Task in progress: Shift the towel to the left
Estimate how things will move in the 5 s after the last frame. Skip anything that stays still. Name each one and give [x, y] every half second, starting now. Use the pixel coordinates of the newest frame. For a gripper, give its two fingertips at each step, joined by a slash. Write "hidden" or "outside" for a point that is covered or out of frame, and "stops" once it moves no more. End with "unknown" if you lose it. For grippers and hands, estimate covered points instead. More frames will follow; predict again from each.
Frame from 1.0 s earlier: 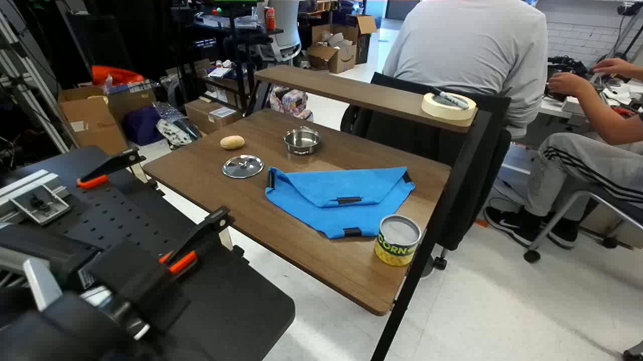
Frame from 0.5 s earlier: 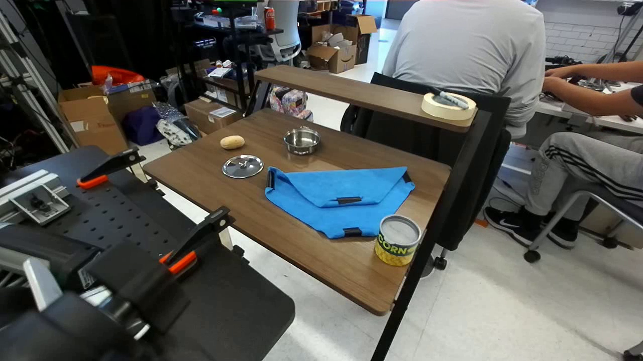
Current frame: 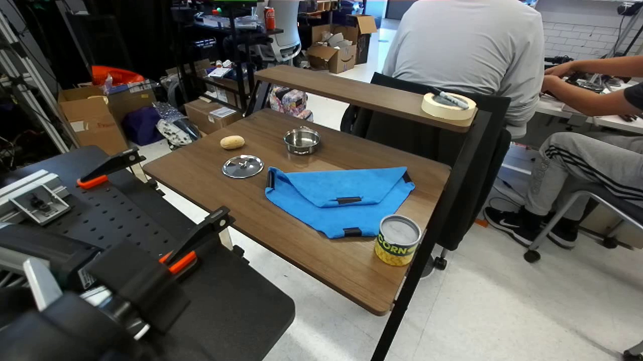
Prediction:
gripper: outside outside [61, 8]/outside [93, 52]/[65, 33] [93, 50]/[65, 31] [93, 50]/[65, 31] [115, 46]/[85, 29] [205, 46]/[170, 35] [302, 87]/[271, 77] [355, 151]/[323, 138] [363, 180]/[332, 165]

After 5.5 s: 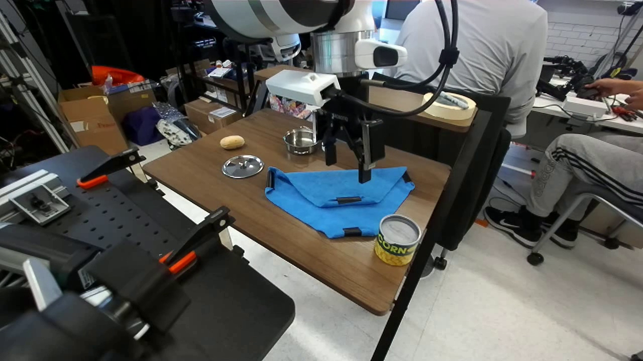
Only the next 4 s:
blue towel: [340, 199] [341, 197] [342, 195] [342, 193] [336, 179] [325, 172] [314, 165] [313, 164] [331, 171]
small steel pot: [301, 141] [301, 141] [301, 141] [301, 141] [301, 141] [296, 138] [290, 135] [289, 135] [299, 146]
gripper: [364, 180]/[333, 165] [360, 201]/[332, 184] [361, 208]/[335, 191] [361, 206]/[336, 190] [354, 190]/[330, 177] [341, 183]/[318, 172] [330, 175]/[306, 166] [332, 174]/[308, 165] [358, 179]/[333, 168]

